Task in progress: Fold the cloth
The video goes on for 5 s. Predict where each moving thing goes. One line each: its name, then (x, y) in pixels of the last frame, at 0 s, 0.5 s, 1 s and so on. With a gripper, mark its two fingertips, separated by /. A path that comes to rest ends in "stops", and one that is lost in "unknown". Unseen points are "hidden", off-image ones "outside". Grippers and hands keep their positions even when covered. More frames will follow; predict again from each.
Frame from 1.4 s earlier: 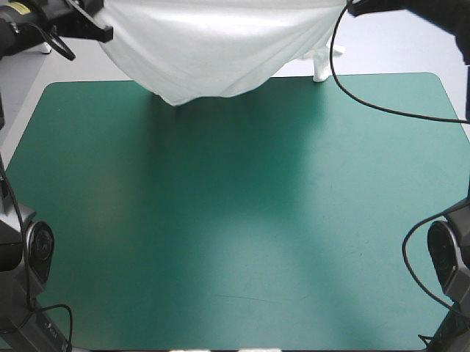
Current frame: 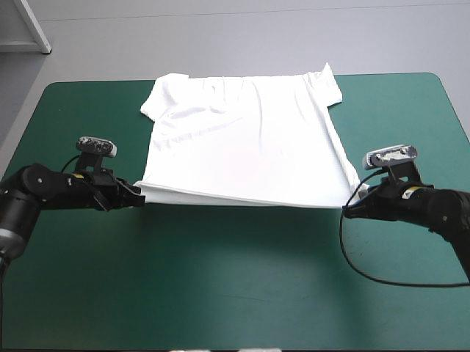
white T-shirt: (248, 143) (252, 161) (256, 178) (258, 194) (258, 200) stops
left gripper: (142, 191)/(140, 188) (141, 227)/(139, 223) (140, 262)/(139, 258) (142, 285)/(139, 277) (148, 263)/(139, 243) (151, 180)/(146, 166) (155, 176)/(152, 166) (160, 172)/(158, 166) stops
right gripper: (361, 199)/(362, 194) (368, 233)/(370, 228) (376, 267)/(378, 262) (379, 291)/(381, 283) (375, 291)/(378, 267) (369, 256)/(374, 231) (368, 244)/(374, 220) (366, 231)/(373, 209) (355, 195)/(360, 174) (348, 173)/(351, 158) (349, 171)/(350, 164)

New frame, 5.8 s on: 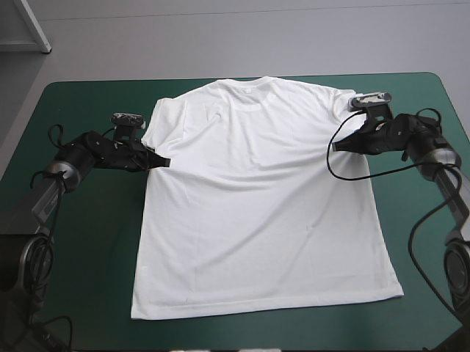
white T-shirt: (259, 197) (253, 177) (245, 165) (237, 153) (235, 138) (235, 122) (242, 146) (246, 179) (242, 212) (241, 228) (241, 229)
left gripper: (156, 158)/(155, 153) (130, 105)/(128, 100) (101, 74)/(101, 68) (73, 42)/(73, 36) (94, 57)/(94, 51) (127, 82)/(126, 78) (128, 140)/(126, 136) (121, 199)/(119, 195) (110, 242)/(107, 234) (113, 254)/(108, 238) (121, 230)/(119, 212)
right gripper: (350, 148)/(351, 144) (366, 100)/(368, 95) (390, 85)/(391, 78) (415, 70)/(414, 62) (388, 79)/(389, 72) (351, 94)/(353, 89) (354, 153)/(356, 149) (363, 215)/(365, 211) (366, 261)/(369, 252) (364, 276)/(366, 256) (363, 249)/(364, 227)

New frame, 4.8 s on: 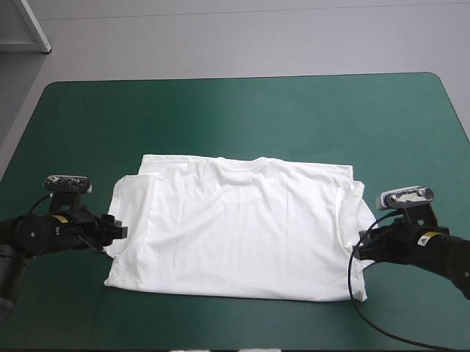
left gripper: (119, 237)/(117, 219) (125, 219)/(123, 200) (122, 216)/(120, 199) (121, 212)/(120, 200) (129, 207)/(129, 203) (151, 213)/(151, 208) (173, 218)/(173, 212) (177, 212)/(180, 200) (166, 201)/(172, 181) stops
right gripper: (363, 254)/(363, 232) (363, 242)/(365, 218) (363, 243)/(365, 219) (363, 244)/(365, 220) (363, 243)/(364, 219) (362, 243)/(363, 218) (361, 242)/(362, 217) (363, 237)/(364, 214) (367, 228)/(368, 210) (367, 221)/(369, 210) (368, 215)/(369, 210)

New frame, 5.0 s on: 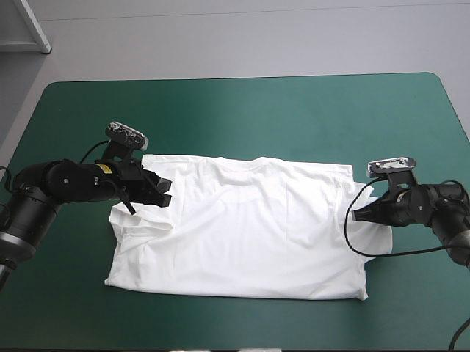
left gripper: (164, 203)/(171, 183) (163, 204)/(168, 183) (162, 205)/(166, 185) (149, 233)/(151, 212) (136, 260)/(136, 240) (125, 286)/(123, 266) (128, 286)/(129, 277) (128, 285)/(129, 279) (128, 285)/(128, 280) (127, 285)/(127, 281) (111, 274)/(110, 270)
right gripper: (368, 215)/(369, 210) (354, 220)/(355, 215) (329, 225)/(330, 216) (342, 247)/(344, 232) (356, 270)/(359, 248) (369, 291)/(372, 264) (368, 298)/(372, 273) (362, 299)/(366, 276) (360, 296)/(361, 284) (363, 296)/(364, 291) (375, 286)/(376, 281)

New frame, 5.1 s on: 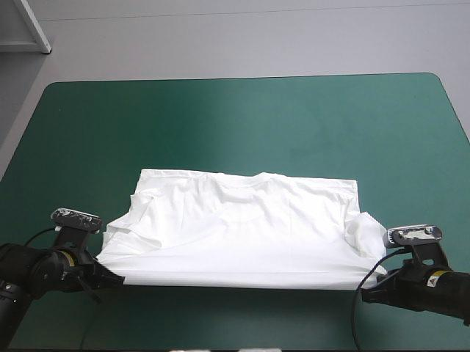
white T-shirt: (244, 232) (246, 223) (247, 213) (247, 207) (246, 203) (246, 203) (246, 203) (246, 203) (246, 203) (246, 203) (247, 196)
left gripper: (107, 271)/(105, 266) (124, 232)/(123, 228) (142, 193)/(140, 189) (146, 176)/(145, 171) (145, 173)/(142, 166) (171, 180)/(165, 164) (228, 201)/(228, 185) (242, 216)/(243, 205) stops
right gripper: (379, 283)/(380, 278) (371, 248)/(373, 244) (364, 214)/(365, 209) (358, 193)/(359, 188) (355, 183)/(356, 174) (362, 180)/(366, 158) (373, 188)/(389, 166) (362, 205)/(367, 184) (351, 207)/(350, 186) (346, 205)/(346, 194) (345, 179)/(345, 171)

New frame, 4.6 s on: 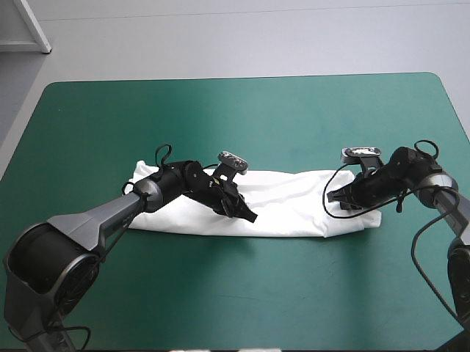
white T-shirt: (246, 203) (247, 194) (226, 195) (205, 197) (184, 199) (182, 202) (181, 203) (181, 203) (181, 203) (256, 188) (327, 174)
left gripper: (242, 215)/(244, 205) (242, 215)/(244, 205) (200, 205)/(197, 188) (158, 194)/(150, 172) (116, 184)/(103, 155) (118, 185)/(106, 157) (119, 186)/(107, 159) (121, 186)/(109, 160) (125, 185)/(112, 161) stops
right gripper: (345, 205)/(345, 197) (344, 169)/(344, 162) (287, 171)/(286, 164) (228, 173)/(227, 166) (171, 176)/(169, 168) (152, 186)/(149, 176) (180, 182)/(176, 165) (208, 188)/(205, 174) (235, 197)/(233, 187) (304, 175)/(302, 167) (366, 153)/(365, 146)

